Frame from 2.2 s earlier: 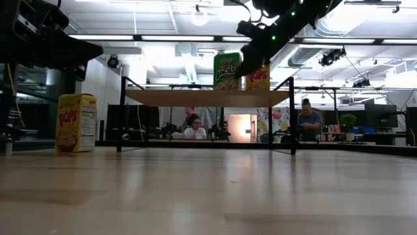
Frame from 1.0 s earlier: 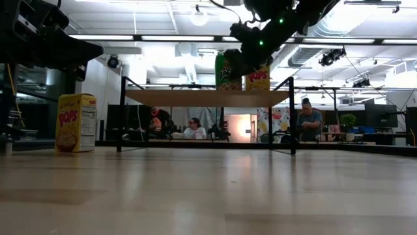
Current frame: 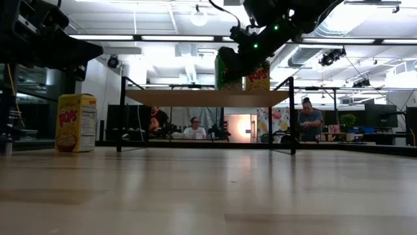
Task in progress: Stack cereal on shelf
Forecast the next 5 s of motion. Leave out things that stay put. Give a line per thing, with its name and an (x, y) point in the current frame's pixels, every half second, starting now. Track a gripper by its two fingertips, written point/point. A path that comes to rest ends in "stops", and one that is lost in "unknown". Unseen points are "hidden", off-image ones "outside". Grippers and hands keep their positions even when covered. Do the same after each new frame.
robot's left gripper: (103, 51)/(103, 51) (103, 51)/(103, 51) (103, 51)/(103, 51) (103, 51)/(103, 51) (103, 51)/(103, 51) (103, 51)/(103, 51) (104, 28)/(104, 28) (114, 16)/(105, 1) (119, 13)/outside (117, 13)/outside (118, 18)/outside
robot's right gripper: (224, 80)/(224, 80) (219, 80)/(219, 80) (217, 70)/(217, 70) (261, 36)/(261, 36) (295, 49)/(295, 49) (295, 24)/(295, 24) (290, 13)/(290, 13) outside outside/(298, 0) outside outside

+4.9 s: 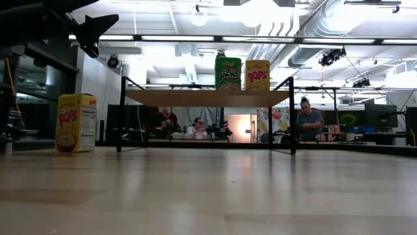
robot's left gripper: (118, 17)/outside (119, 23)/(106, 4) (118, 23)/(106, 4) (118, 22)/(106, 4) (118, 22)/(106, 3) (118, 21)/(105, 3) (118, 21)/(105, 3) (118, 21)/(105, 3) (119, 23)/(106, 5) (119, 30)/(106, 11) (119, 35)/(106, 16)

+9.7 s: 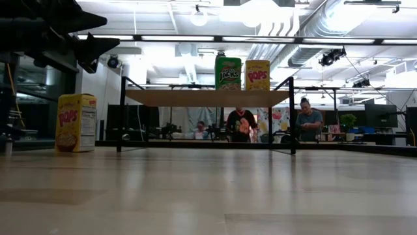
green Apple Jacks cereal box: hidden hidden hidden hidden hidden hidden hidden hidden (226, 39) (235, 65) (231, 65)
robot's left gripper: (119, 41)/(107, 23) (119, 41)/(107, 23) (119, 41)/(107, 23) (119, 41)/(107, 23) (119, 41)/(107, 23) (119, 41)/(107, 23) (119, 40)/(107, 23) (119, 30)/(106, 10) stops
robot's right gripper: outside outside outside outside outside outside outside outside (233, 41)/(234, 41) (243, 65)/(242, 65) (239, 66)/(239, 67)

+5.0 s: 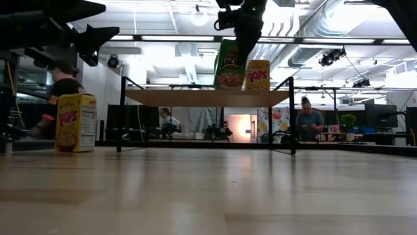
robot's right gripper: (239, 66)/(239, 67) (236, 64)/(236, 66) (237, 65)/(237, 67) (238, 67)/(238, 68) (232, 65)/(232, 66) (235, 66)/(235, 66) (234, 59)/(234, 59) (228, 57)/(230, 58) (223, 59)/(225, 62) (217, 58)/(220, 60) (222, 61)/(224, 63)

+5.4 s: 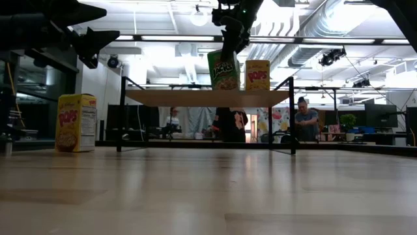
robot's right gripper: (222, 61)/(225, 63) (224, 67)/(227, 68) (225, 67)/(228, 69) (225, 62)/(229, 65) (232, 43)/(235, 47) (240, 50)/(242, 51) (232, 58)/(232, 58) (222, 68)/(222, 68) (220, 68)/(220, 68) (219, 67)/(219, 67) (217, 65)/(217, 65)

